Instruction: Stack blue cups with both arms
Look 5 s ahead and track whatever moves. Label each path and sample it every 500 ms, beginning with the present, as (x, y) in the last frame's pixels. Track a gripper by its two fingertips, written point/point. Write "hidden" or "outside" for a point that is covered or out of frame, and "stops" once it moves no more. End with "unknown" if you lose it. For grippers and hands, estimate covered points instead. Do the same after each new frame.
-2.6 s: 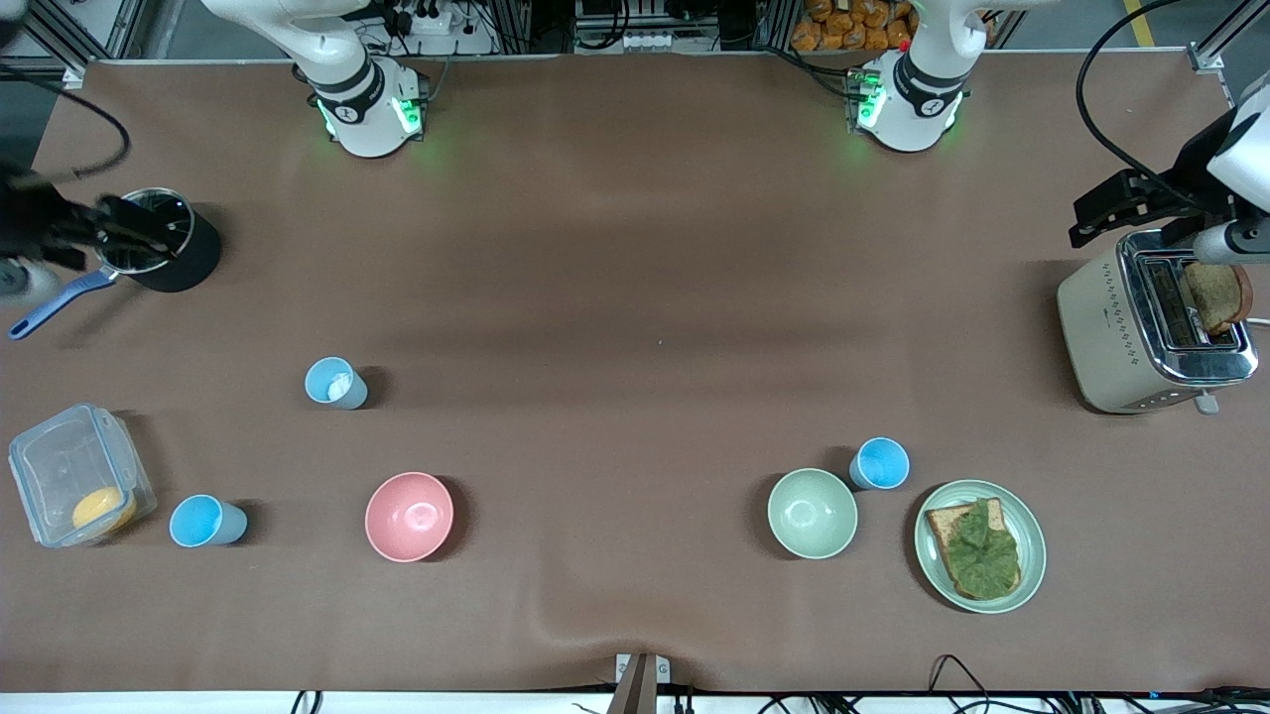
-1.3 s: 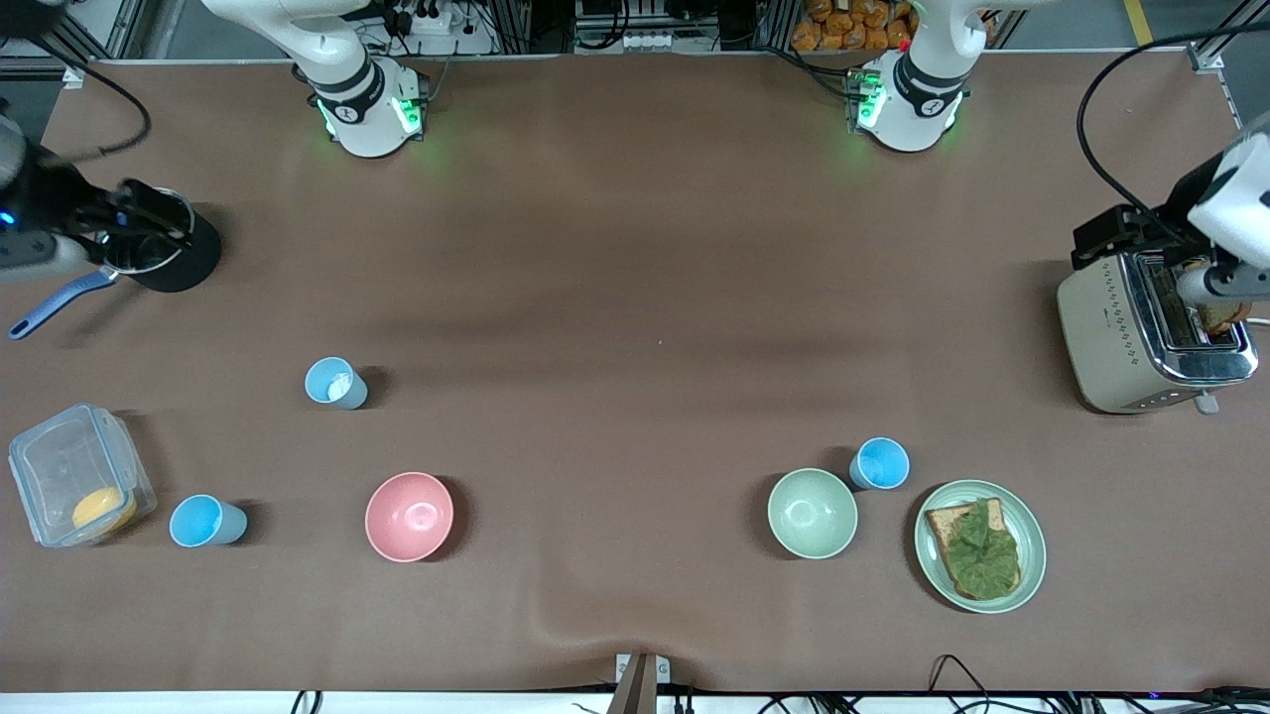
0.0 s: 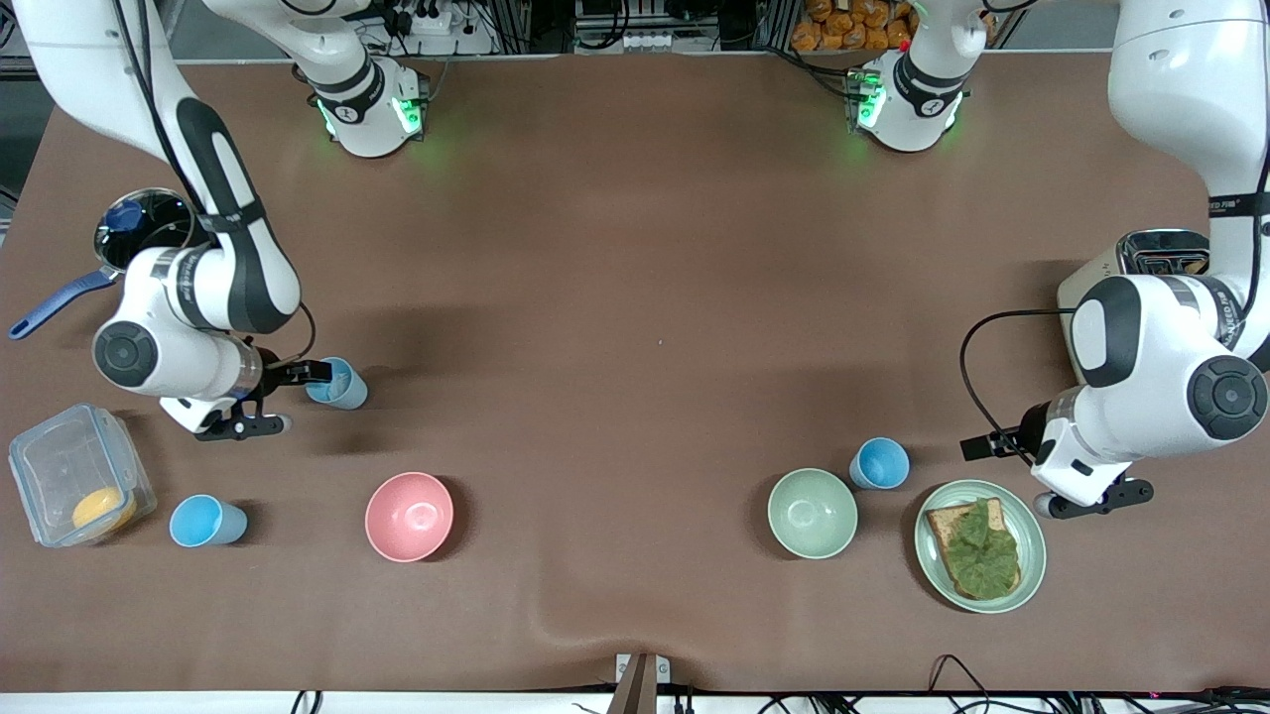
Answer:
pale blue cup: (335, 383) (335, 379) (339, 374) (402, 358) (519, 337) (607, 323) (616, 318) (624, 313) (631, 309) (631, 309) hidden
bright blue cup: (879, 464) (879, 464) (879, 464) (879, 464) (878, 465) (880, 467) (841, 439) (802, 412) (752, 383) (662, 349) (624, 312)
robot's left gripper: (967, 452)/(1024, 440) (924, 475)/(976, 457) (892, 474)/(942, 456) (885, 473)/(934, 455) (881, 470)/(917, 454) (894, 463)/(897, 462) (895, 468)/(897, 467) (895, 425)/(897, 424) (769, 386)/(771, 385) (675, 339)/(677, 338) (641, 307)/(643, 306)
robot's right gripper: (272, 382)/(325, 376) (302, 379)/(327, 378) (312, 379)/(315, 379) (380, 359)/(383, 359) (508, 336)/(511, 336) (590, 322)/(593, 323) (621, 318)/(625, 319) (595, 323)/(625, 331) (508, 336)/(564, 344) (385, 373)/(444, 371) (271, 372)/(334, 369)

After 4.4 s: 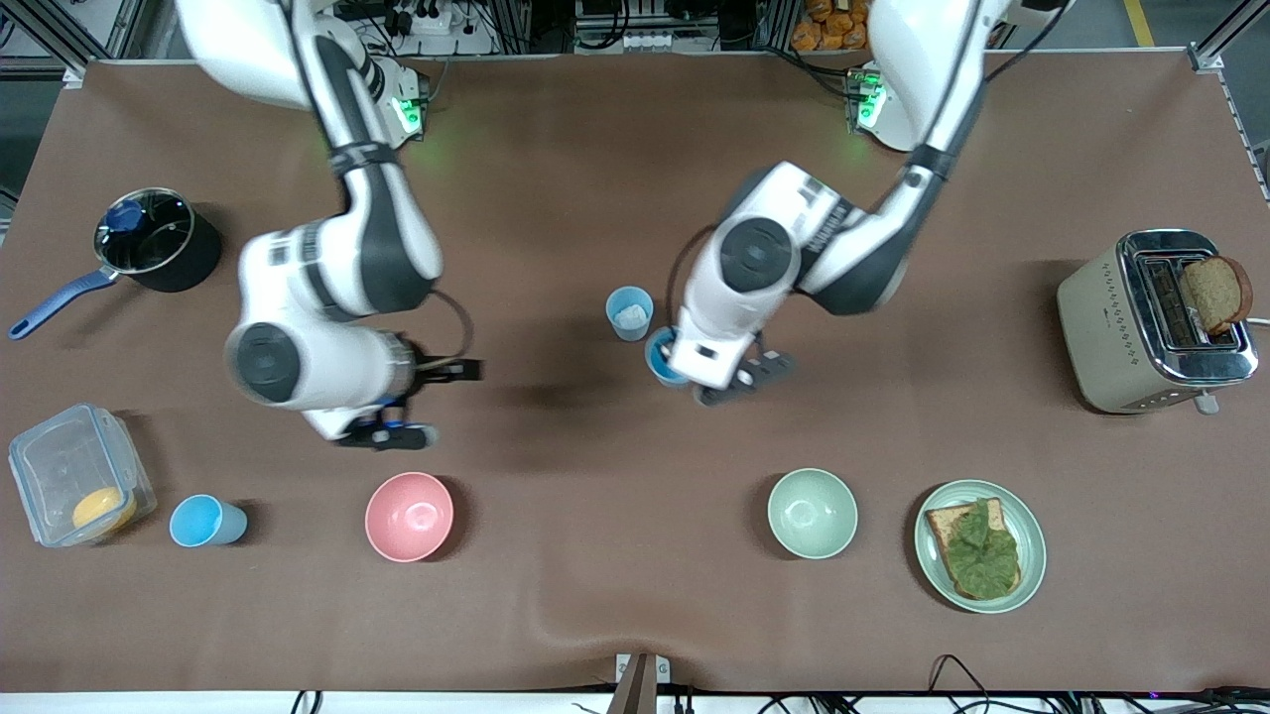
bright blue cup: (671, 357) (625, 313) (621, 305) hidden hidden hidden hidden (633, 301) stops
robot's left gripper: (691, 351)/(693, 350) (644, 310)/(646, 309) (639, 301)/(641, 300) (646, 293)/(648, 292) (648, 283)/(650, 282) (640, 288)/(660, 279) (679, 324)/(734, 293) (927, 318)/(995, 291) (1070, 234)/(1154, 218) (1078, 207)/(1165, 200) (1077, 233)/(1165, 228)
robot's right gripper: (417, 369)/(474, 369) (289, 375)/(352, 372) (185, 361)/(257, 355) (115, 315)/(191, 312) (32, 263)/(117, 262) (25, 267)/(109, 267) (33, 270)/(116, 271) (58, 306)/(138, 306) (62, 314)/(143, 313) stops

